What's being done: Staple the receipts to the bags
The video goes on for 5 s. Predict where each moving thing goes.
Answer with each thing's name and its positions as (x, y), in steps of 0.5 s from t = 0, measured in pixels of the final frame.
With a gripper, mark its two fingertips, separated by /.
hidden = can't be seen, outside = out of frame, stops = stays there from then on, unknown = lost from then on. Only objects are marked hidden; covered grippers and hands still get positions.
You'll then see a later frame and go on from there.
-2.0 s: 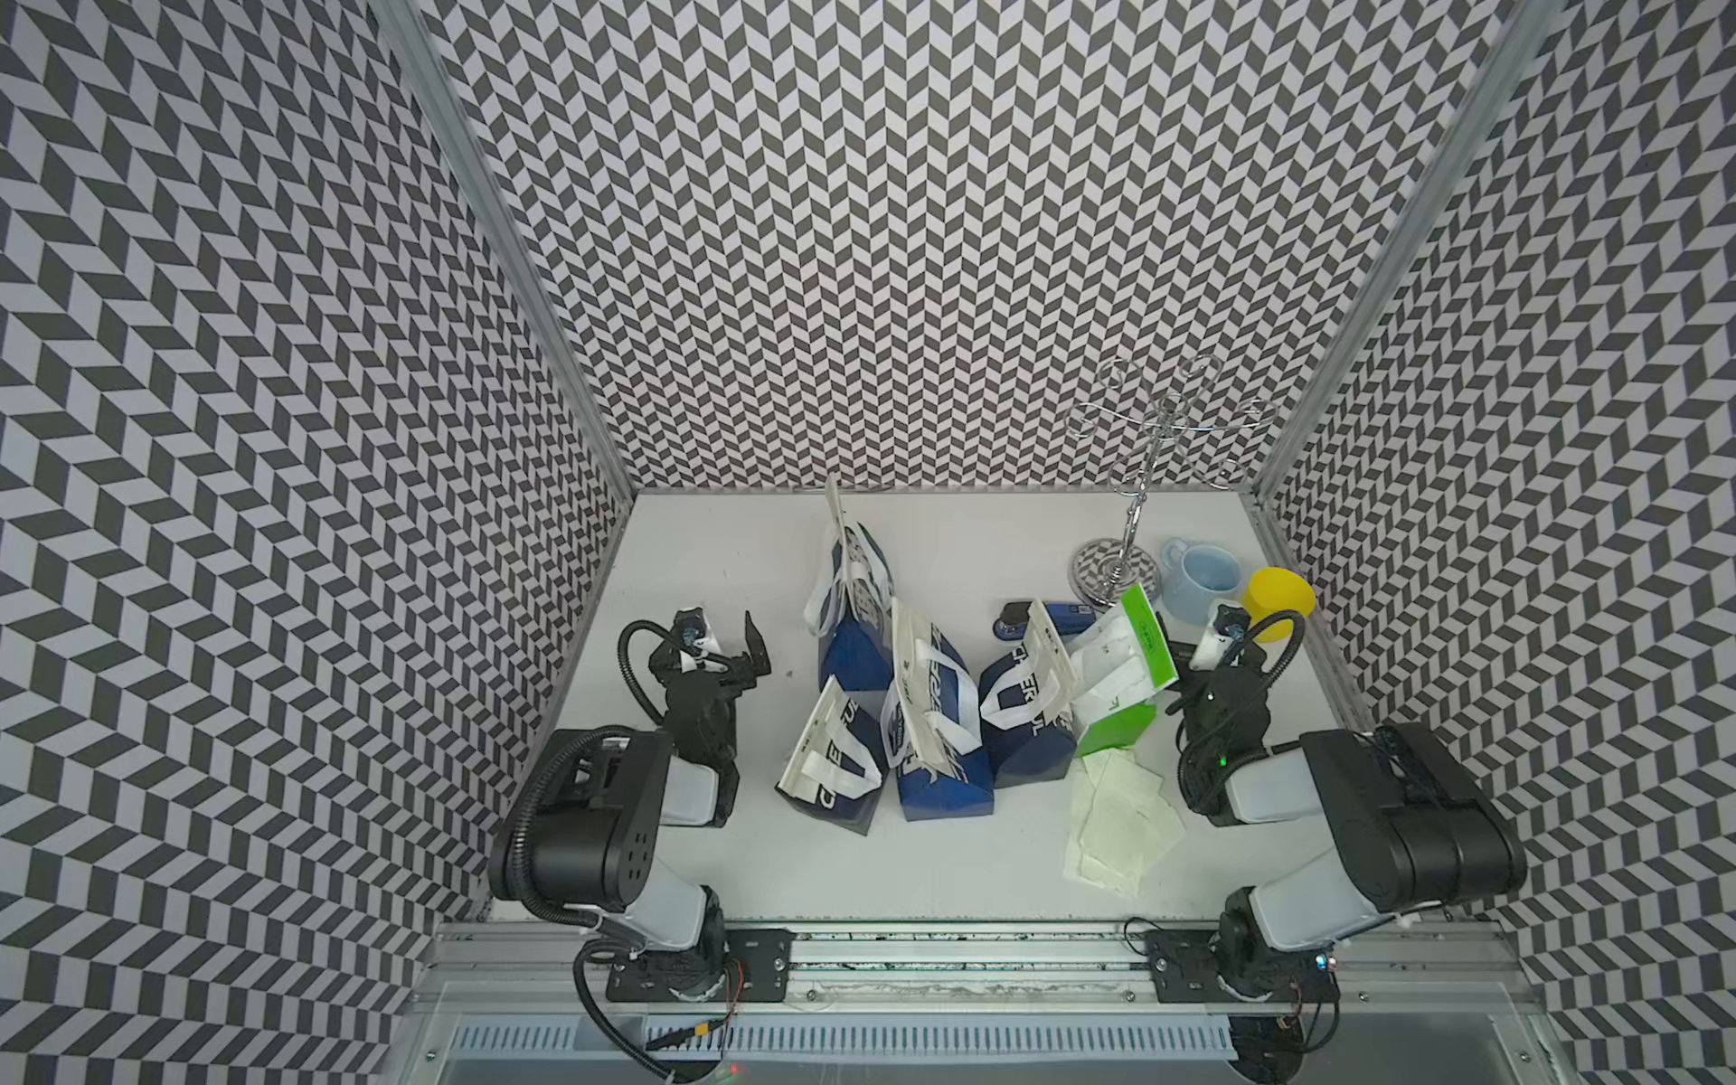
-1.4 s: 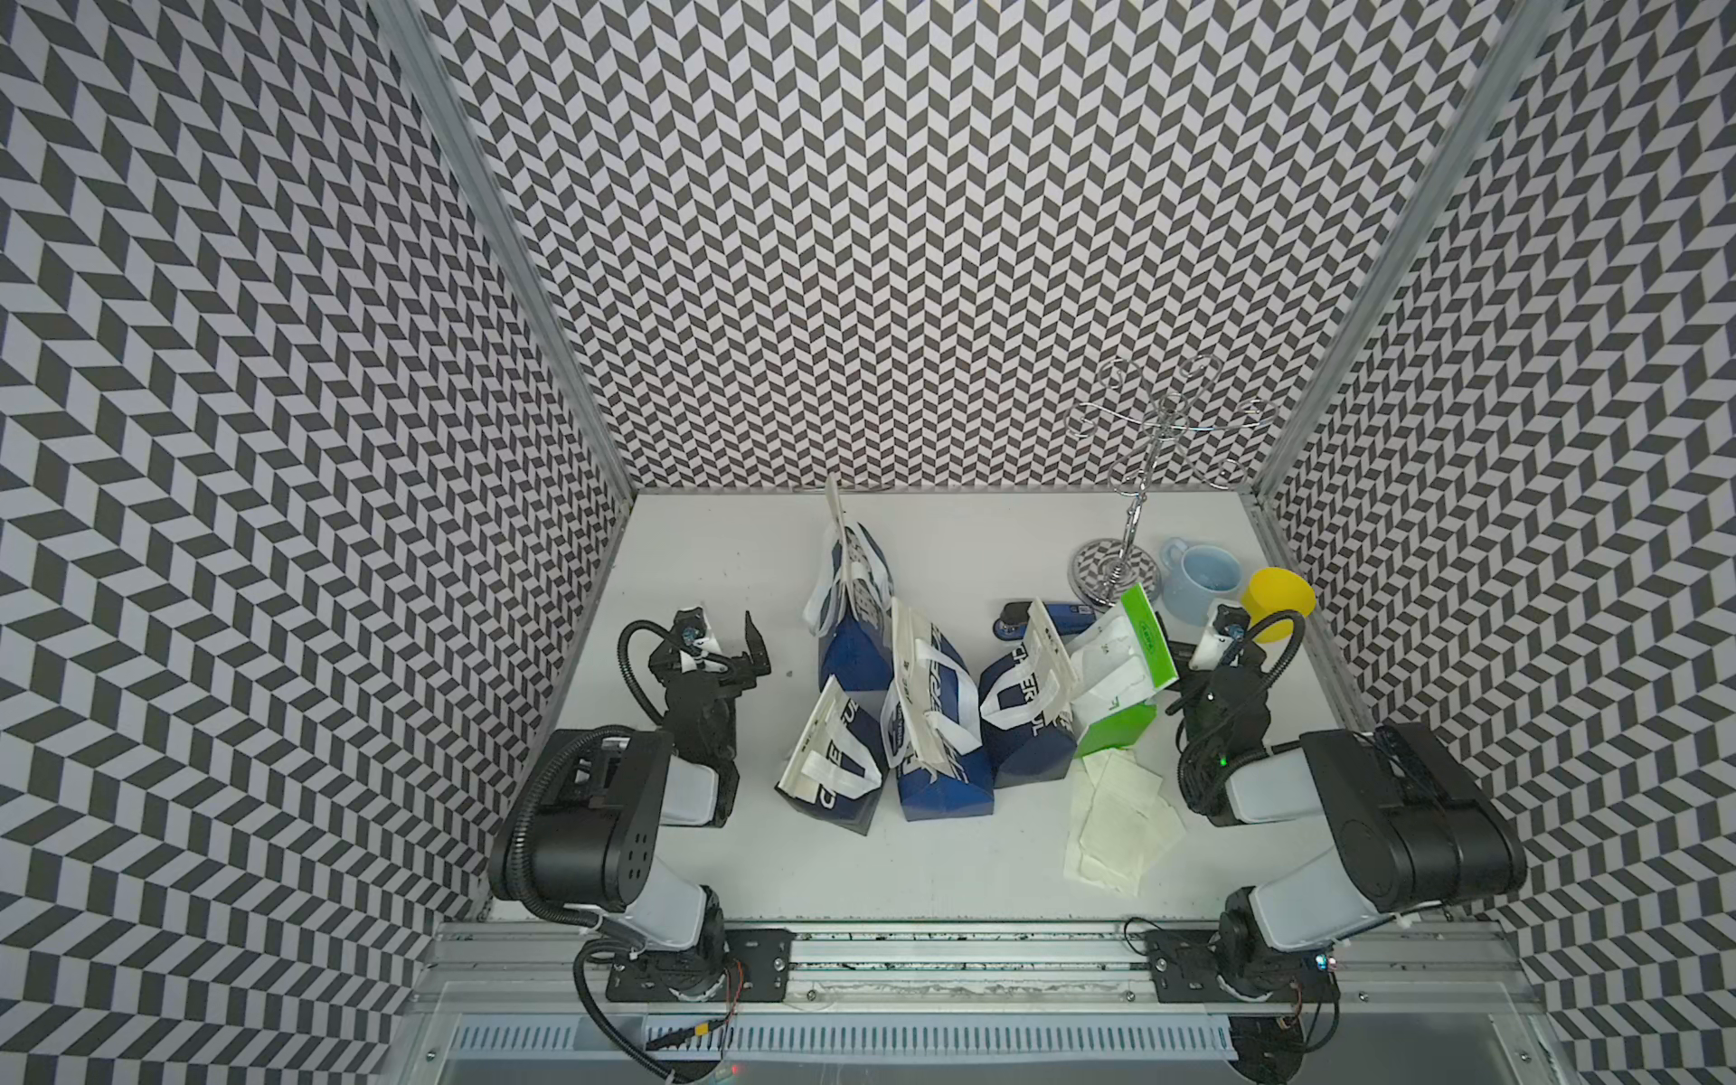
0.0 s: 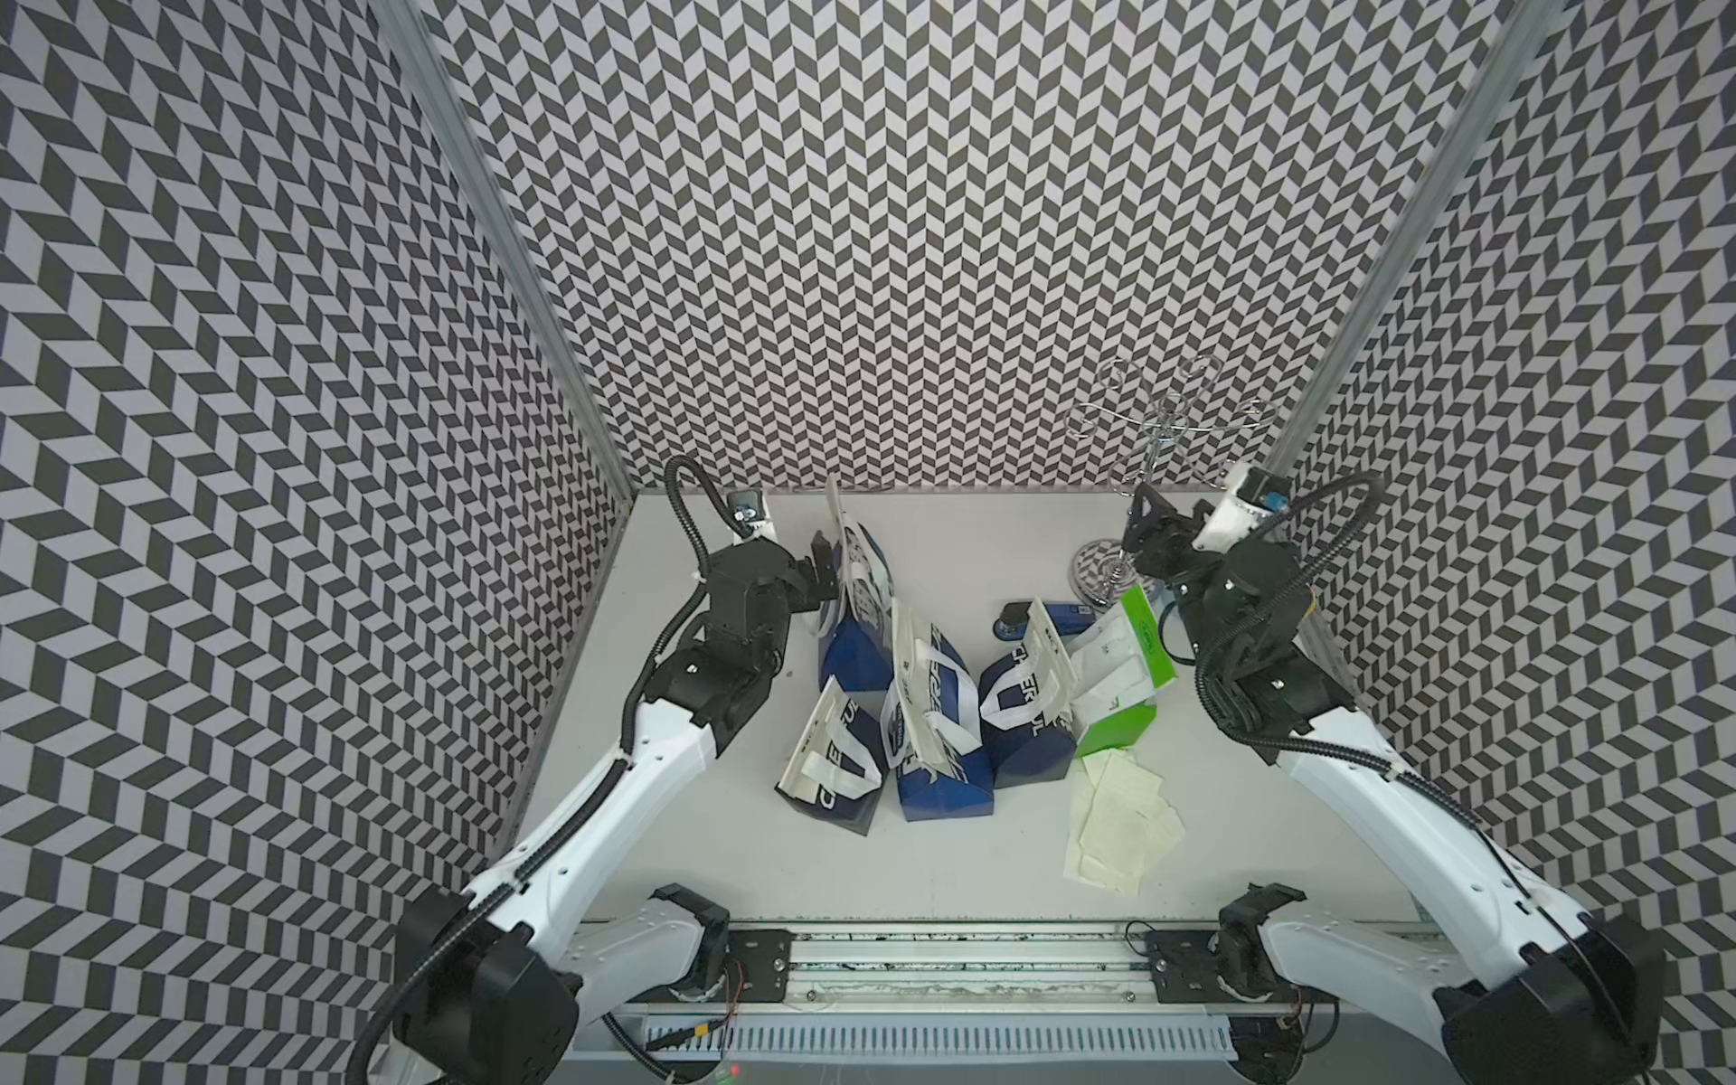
blue and white bag: (936, 724) (936, 724) (936, 724) (947, 716) (933, 605) (925, 579) (920, 575) stops
navy bag with white characters: (1031, 703) (1031, 703) (1031, 703) (1044, 705) (1047, 705) (1047, 705) (1047, 705) (1041, 695) (1012, 616) (998, 637) (979, 654)
green and white bag: (1120, 670) (1120, 670) (1120, 670) (1134, 675) (1138, 678) (1140, 678) (1142, 678) (1140, 678) (1123, 681) (1150, 640) (1185, 656)
robot's left gripper: (738, 545)/(814, 536) (853, 512)/(933, 535) (872, 626)/(949, 650) (922, 658)/(930, 661) (890, 525)/(916, 531) (992, 497)/(1066, 537) (1049, 615)/(1112, 665) (1036, 659)/(1038, 661) (961, 582)/(962, 582) (938, 596)/(940, 597) (927, 605)/(928, 606)
robot's right gripper: (1147, 485)/(1199, 503) (1090, 553)/(1143, 555) (1098, 555)/(1154, 558) (1101, 554)/(1157, 558) (1104, 554)/(1160, 559) (1147, 530)/(1209, 540) (1162, 528)/(1225, 540) (1162, 550)/(1223, 565) (1137, 616)/(1172, 626) (1171, 577)/(1184, 581) (1208, 580)/(1235, 597)

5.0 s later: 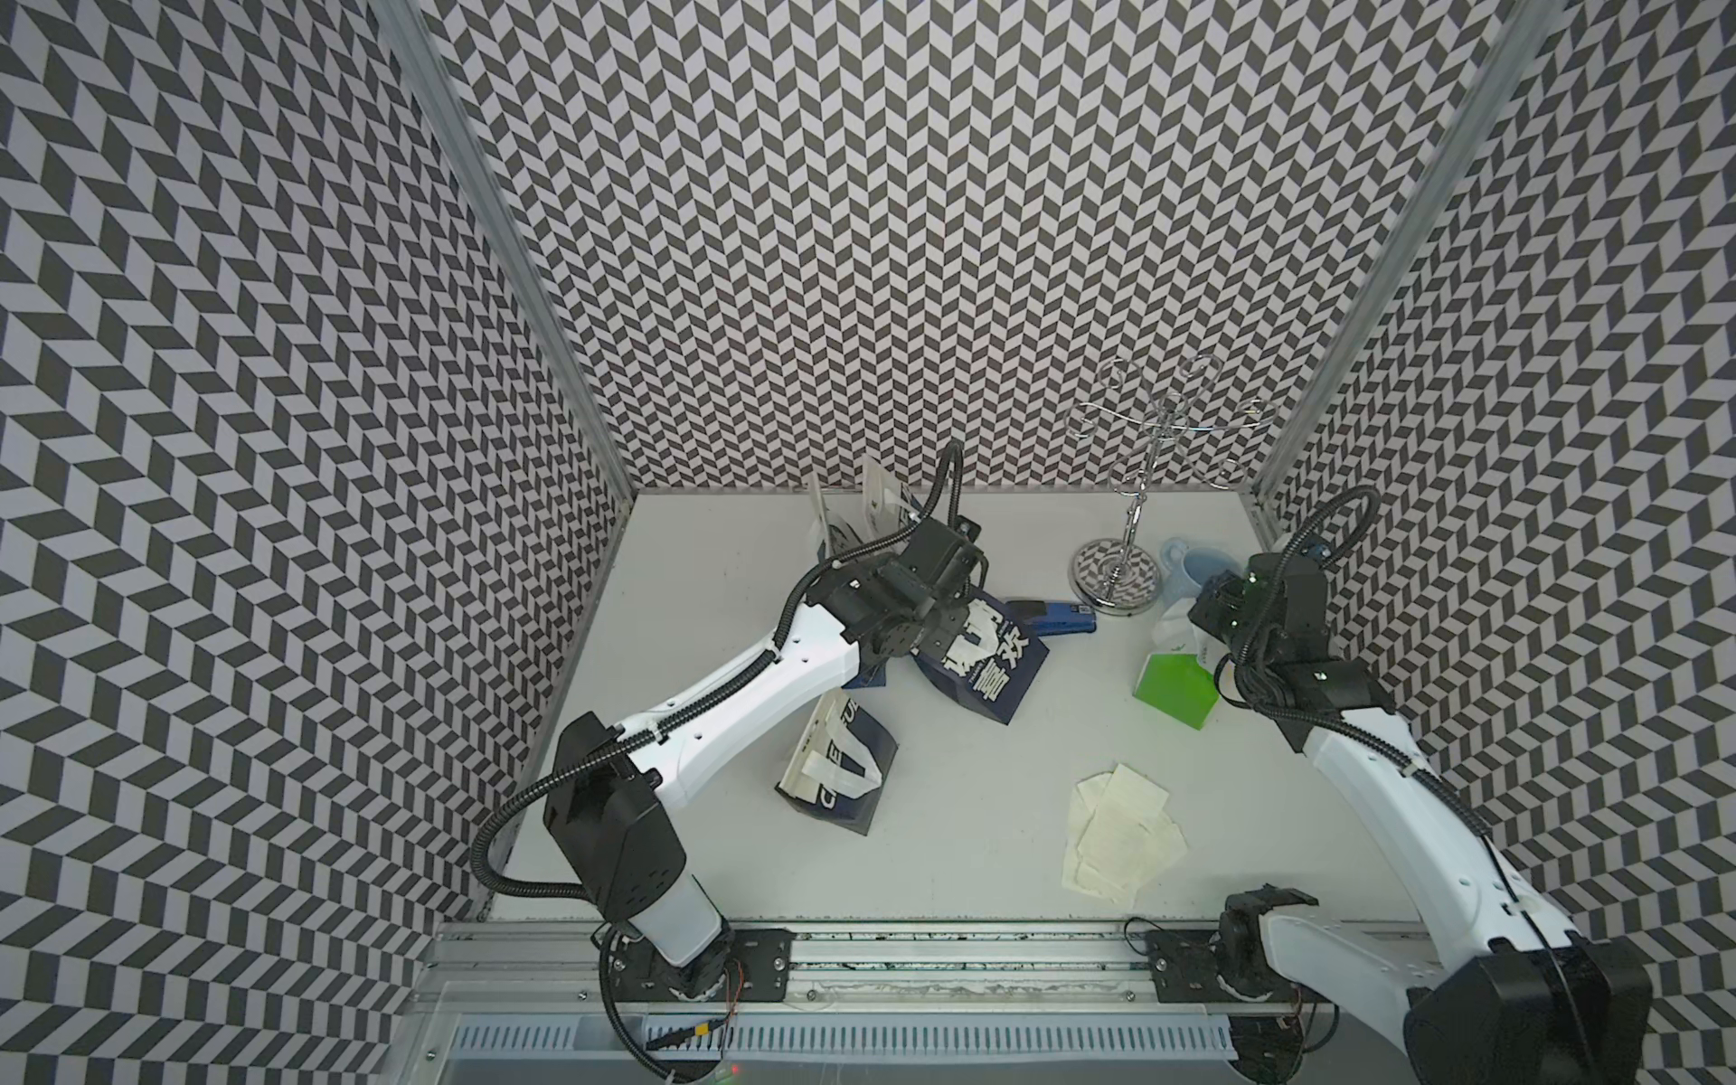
navy bag with white characters: (979, 654) (987, 662) (998, 670) (1028, 659) (1032, 673) (1033, 678) (1028, 671) (1018, 660) (1008, 648) (999, 642) (991, 644)
green and white bag: (1185, 656) (1185, 662) (1207, 662) (1210, 648) (1231, 646) (1233, 644) (1226, 645) (1221, 648) stops
white paper receipt: (1115, 830) (1115, 830) (1115, 830) (1115, 833) (1111, 837) (1101, 832) (1089, 828) (1079, 830) (1068, 832) (1065, 797) (1065, 637)
pile of paper receipts: (1123, 833) (1123, 833) (1123, 833) (1123, 833) (1123, 835) (1121, 835) (1114, 834) (1103, 832) (1093, 830) stops
robot's left gripper: (927, 605)/(928, 606) (941, 615)/(942, 616) (966, 614)/(967, 615) (977, 621)/(978, 622) (978, 638)/(980, 639) (979, 637)/(980, 638) (968, 629)/(969, 630) (946, 611)/(947, 612) stops
robot's right gripper: (1208, 580)/(1235, 597) (1221, 535)/(1271, 557) (1080, 644)/(1121, 639) (1091, 767)/(1147, 781) (1102, 775)/(1161, 797) (1107, 786)/(1117, 790) (1088, 730)/(1095, 733) (1077, 804)/(1124, 814) (1088, 839)/(1104, 842) (1086, 817)/(1087, 817) (1091, 634)/(1093, 634)

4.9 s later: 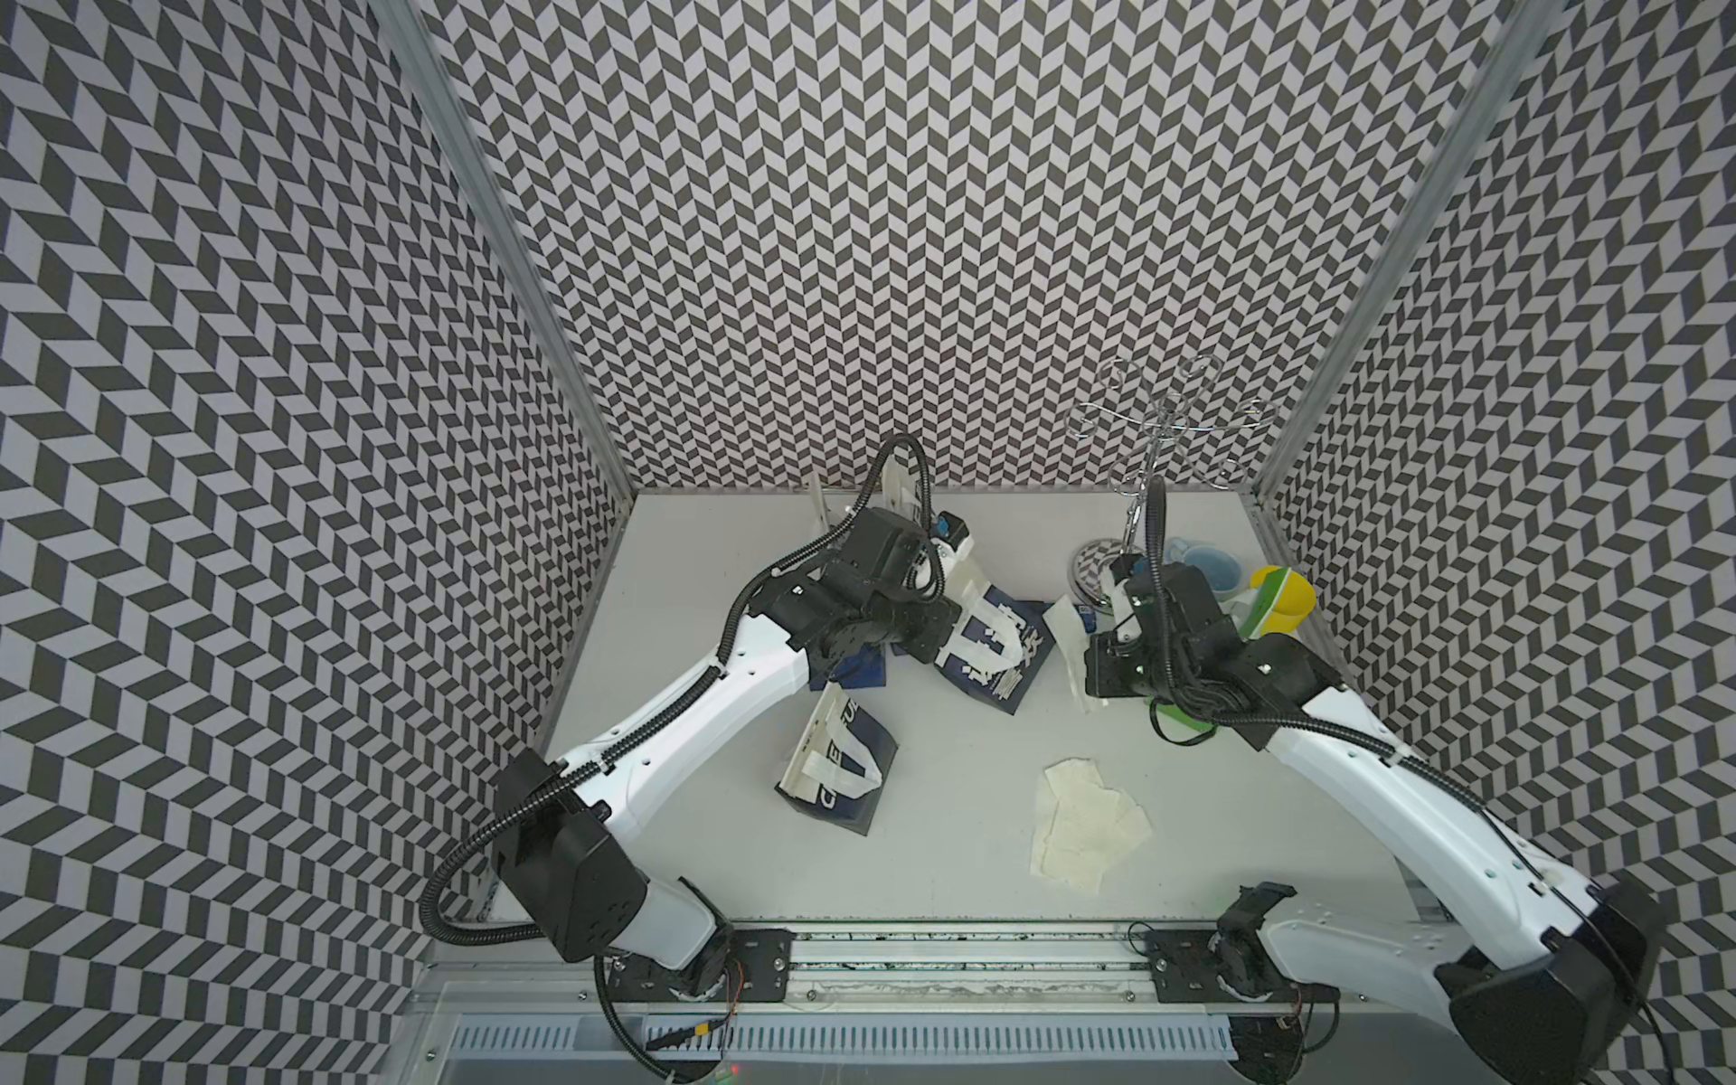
navy bag with white characters: (990, 637) (993, 670) (1001, 684) (1005, 689) (1006, 689) (1006, 689) (1006, 689) (1012, 681) (994, 676) (976, 672) (968, 668)
white paper receipt: (1074, 654) (1028, 572) (1013, 632) (1018, 668) (1029, 675) (1032, 674) (1028, 678) (1028, 678) (1008, 667) (987, 656) (978, 650)
robot's left gripper: (953, 616)/(954, 617) (951, 628)/(966, 641) (937, 623)/(967, 649) (949, 613)/(981, 648) (967, 608)/(999, 652) (989, 610)/(1011, 648) (1007, 627)/(1018, 646) (1013, 634)/(1014, 635) (958, 609)/(959, 610) stops
robot's right gripper: (1087, 657)/(1089, 657) (1056, 585)/(1057, 585) (1020, 653)/(1021, 653) (1049, 662)/(1050, 662) (1052, 667)/(1053, 667) (1061, 662)/(1061, 662) (1052, 670)/(1053, 670) (1051, 670)/(1053, 670) (1073, 568)/(1119, 583) (1029, 600)/(1061, 646) (1017, 574)/(1037, 626)

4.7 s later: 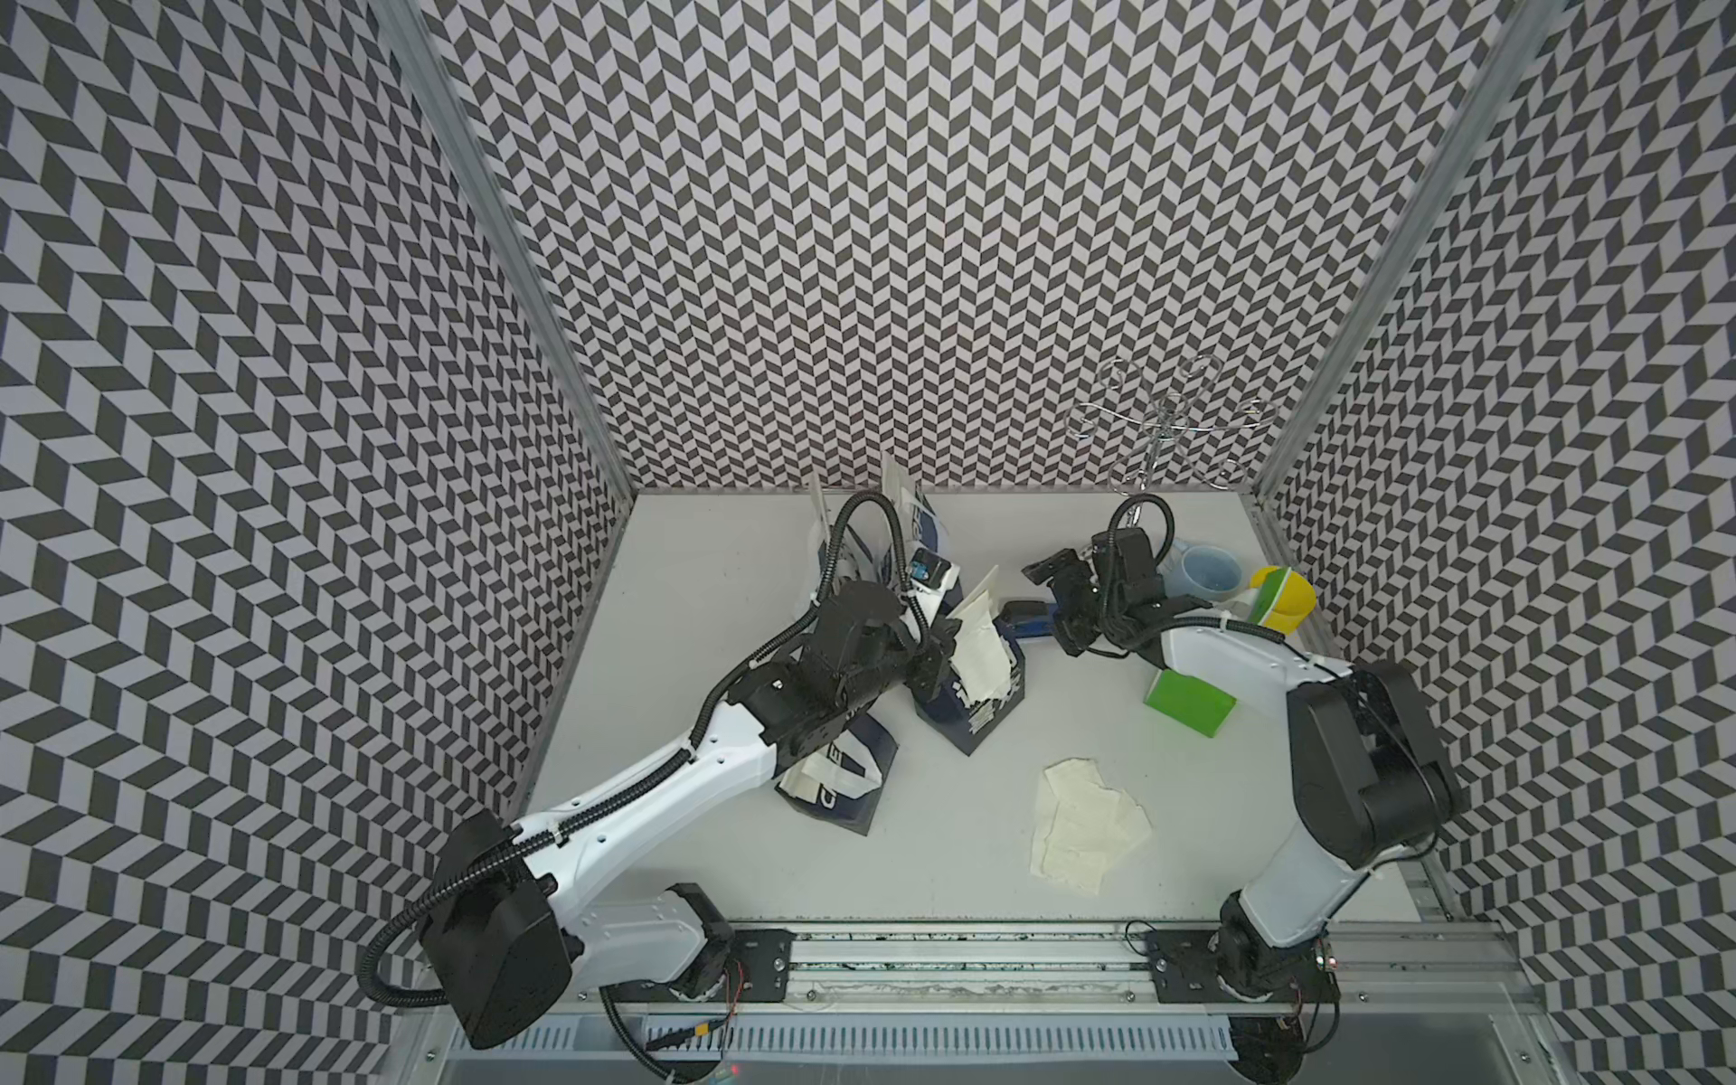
navy bag with white characters: (968, 670) (967, 666) (966, 663) (966, 667) (968, 675) (968, 675) (972, 672) (982, 673) (991, 679) (998, 684) (1004, 686)
blue stapler: (1044, 618) (1047, 625) (1049, 631) (1069, 665) (1071, 667) (1072, 669) (1079, 629) (1061, 541) (1036, 515) (1019, 537) (1012, 545)
white paper receipt: (979, 651) (977, 649) (974, 646) (976, 651) (988, 662) (990, 662) (992, 657) (1001, 657) (1009, 662) (1013, 666) (1020, 670)
robot's left gripper: (956, 623)/(957, 624) (951, 620)/(952, 621) (948, 618)/(950, 619) (953, 622)/(954, 623) (975, 633)/(976, 634) (976, 632)/(977, 633) (976, 630)/(976, 631) (987, 628)/(989, 629) stops
robot's right gripper: (1026, 570)/(1048, 621) (1017, 574)/(1037, 625) (1015, 602)/(1044, 645) (1058, 662)/(1105, 689) (1046, 623)/(1082, 632) (1067, 651)/(1093, 657) (1065, 651)/(1081, 656) (1091, 507)/(1105, 511) (1008, 515)/(1021, 518) (1010, 538)/(1024, 540) (1004, 546)/(1021, 546)

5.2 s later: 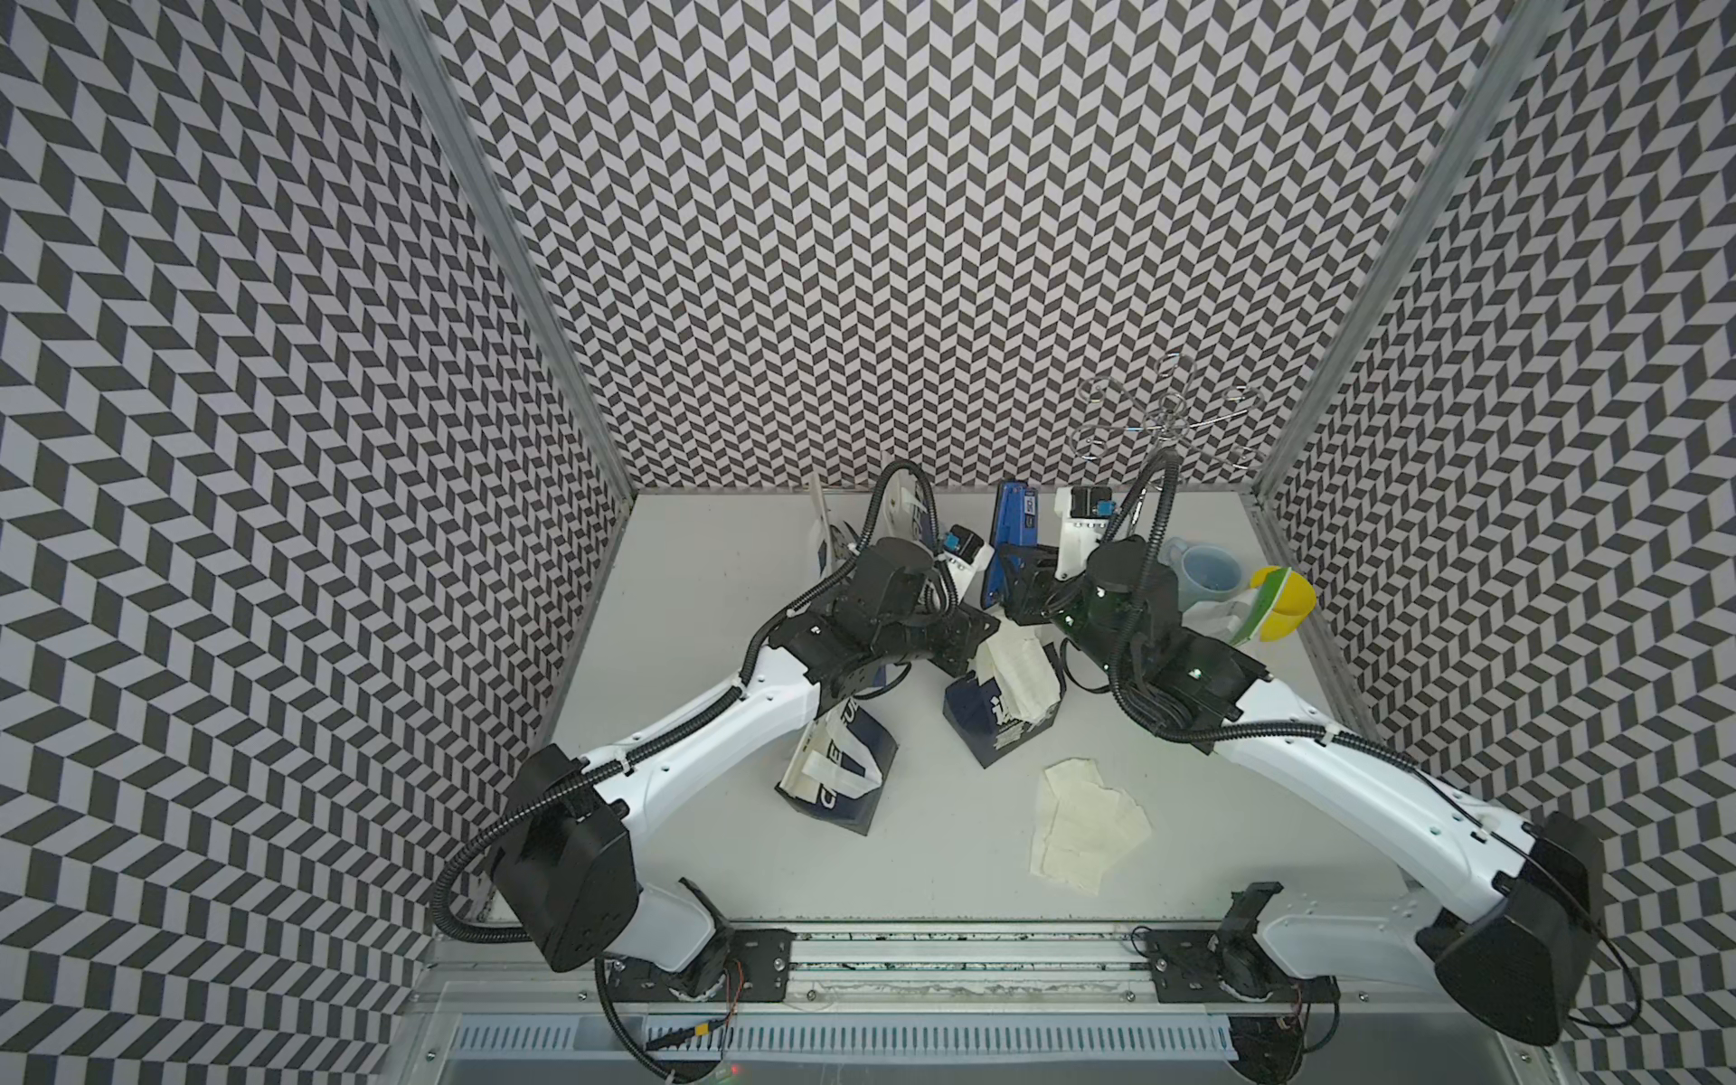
navy bag with white characters: (1004, 686) (1017, 695) (1027, 704) (1031, 716) (1017, 720) (1004, 724) (1004, 749) (974, 784) (993, 727) (1013, 682) (1028, 671)
blue stapler: (1012, 545) (1017, 560) (1014, 578) (998, 599) (996, 640) (993, 681) (1001, 711) (995, 727) (1012, 673) (1029, 624) (1069, 597)
white paper receipt: (1020, 670) (1023, 675) (1025, 683) (1025, 694) (1014, 705) (1004, 716) (998, 749) (974, 762) (993, 714) (1012, 675) (1018, 659)
robot's left gripper: (993, 622)/(994, 622) (993, 620)/(993, 620) (986, 616)/(987, 617) (979, 632)/(980, 633) (972, 653)/(973, 654) (970, 679)/(970, 681) (976, 705)/(976, 707) (974, 708)/(974, 710) (977, 672)/(978, 673) (999, 650)/(1000, 652) (1005, 648)/(1006, 650)
robot's right gripper: (1000, 549)/(1017, 548) (1004, 567)/(1023, 565) (1008, 594)/(1026, 590) (986, 621)/(1009, 613) (984, 625)/(1039, 595) (1013, 685)/(1059, 614) (992, 731)/(1019, 651) (975, 745)/(983, 713) (975, 707)/(1007, 650) (1021, 632)/(1055, 608) (1076, 590)/(1094, 585)

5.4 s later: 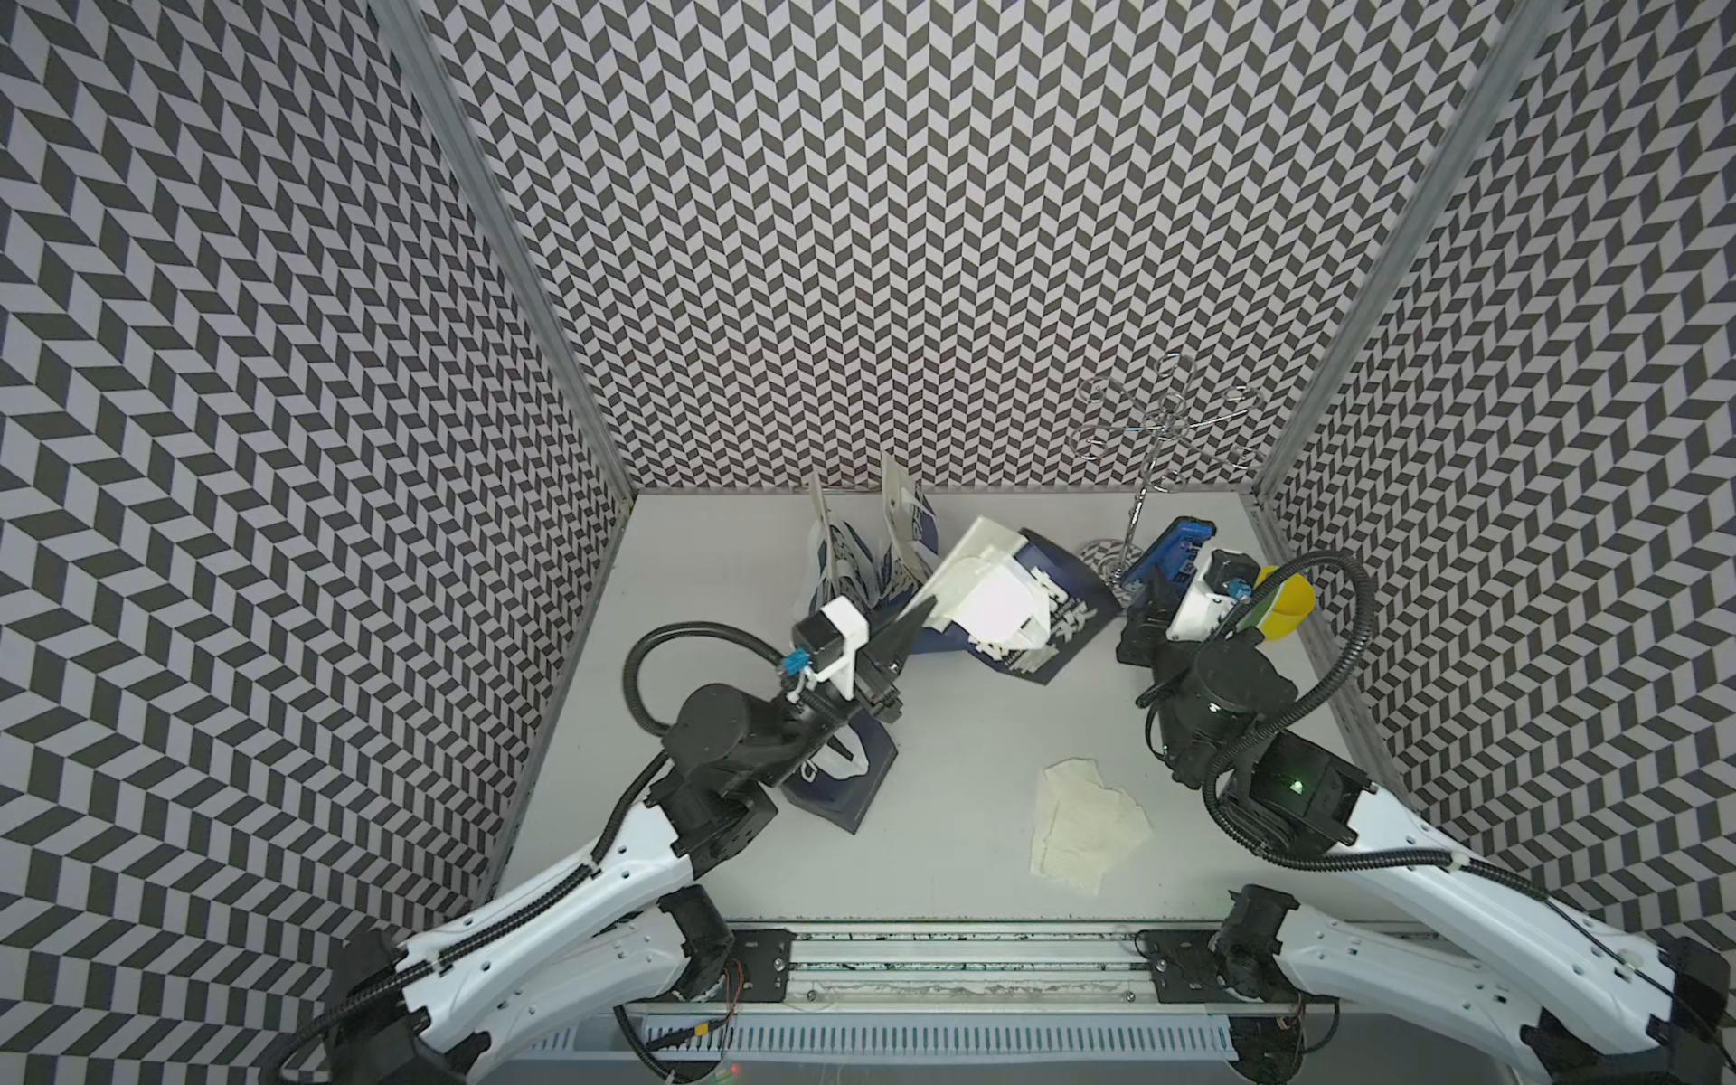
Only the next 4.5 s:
navy bag with white characters: (1025, 599) (648, 450) (677, 551) (719, 602) stops
navy bag with white handles: (833, 754) (827, 743) (827, 743) (827, 743) (827, 743) (859, 735) (937, 715) (991, 698) (1007, 688) (1015, 692)
blue stapler: (1166, 564) (1050, 591) (1043, 600) (1042, 604) (1039, 610) (1044, 616) (1065, 624) stops
white paper receipt: (998, 594) (667, 442) hidden hidden hidden (727, 578) stops
robot's left gripper: (930, 592)/(932, 594) (634, 461)/(636, 460) (703, 536)/(704, 536) (695, 540)/(746, 530) (776, 559)/(834, 570) (812, 655)/(843, 667) (931, 636)/(932, 636) (994, 588)/(1006, 600) (976, 585)/(1008, 615) (955, 625)/(984, 651)
robot's right gripper: (1153, 567)/(1173, 570) (1050, 602)/(1067, 597) (1038, 615)/(1055, 608) (1041, 618)/(1057, 612) (1035, 623)/(1051, 616) (1034, 627)/(1050, 621) (1078, 638)/(1093, 638) (1064, 619)/(1078, 621) stops

